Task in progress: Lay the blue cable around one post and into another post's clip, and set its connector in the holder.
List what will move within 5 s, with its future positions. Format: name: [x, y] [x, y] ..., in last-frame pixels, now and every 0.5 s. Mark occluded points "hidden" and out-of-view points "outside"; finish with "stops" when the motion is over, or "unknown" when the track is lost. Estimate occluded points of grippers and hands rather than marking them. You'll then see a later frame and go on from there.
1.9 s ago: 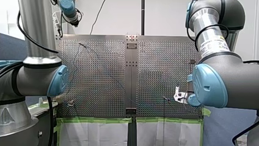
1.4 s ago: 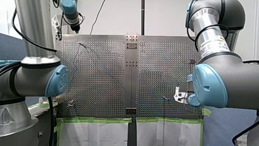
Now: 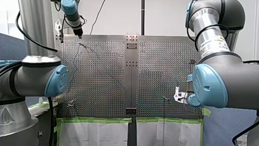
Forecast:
robot's left gripper: [79, 35] [77, 36] [71, 35] [71, 35] [72, 34] [79, 29] [89, 35] [101, 50] [108, 58] [118, 71] [126, 83]

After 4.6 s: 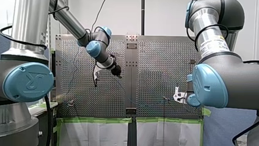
robot's left gripper: [120, 74] [128, 85] [135, 94] [137, 95] [140, 94] [144, 94] [144, 100] [142, 111] [145, 104] [144, 104] [141, 109]

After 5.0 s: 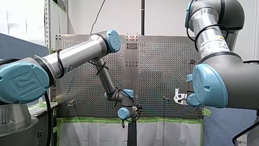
robot's left gripper: [141, 109] [141, 104] [141, 107] [142, 102] [142, 102] [143, 103] [143, 102] [144, 103] [144, 103] [145, 103] [150, 99]

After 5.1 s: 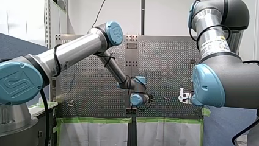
blue cable: [118, 79] [119, 78] [121, 78] [121, 79] [123, 79] stops
robot's left gripper: [151, 98] [155, 96] [161, 98] [166, 99] [168, 100] [166, 100] [161, 99] [158, 101] [155, 100] stops
robot's right gripper: [194, 98] [197, 97] [194, 96] [196, 98] [200, 98] [201, 97] [207, 97] [204, 96] [204, 96] [204, 96] [200, 96]

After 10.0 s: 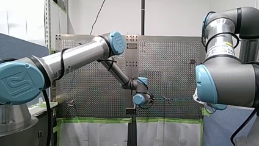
robot's left gripper: [152, 98] [153, 101] [153, 101] [157, 104] [161, 102] [164, 99] [165, 99] [163, 99] [163, 99] [165, 97] [163, 88]
robot's right gripper: [202, 99] [200, 99] [200, 99] [199, 100] [199, 100] [199, 102] stops

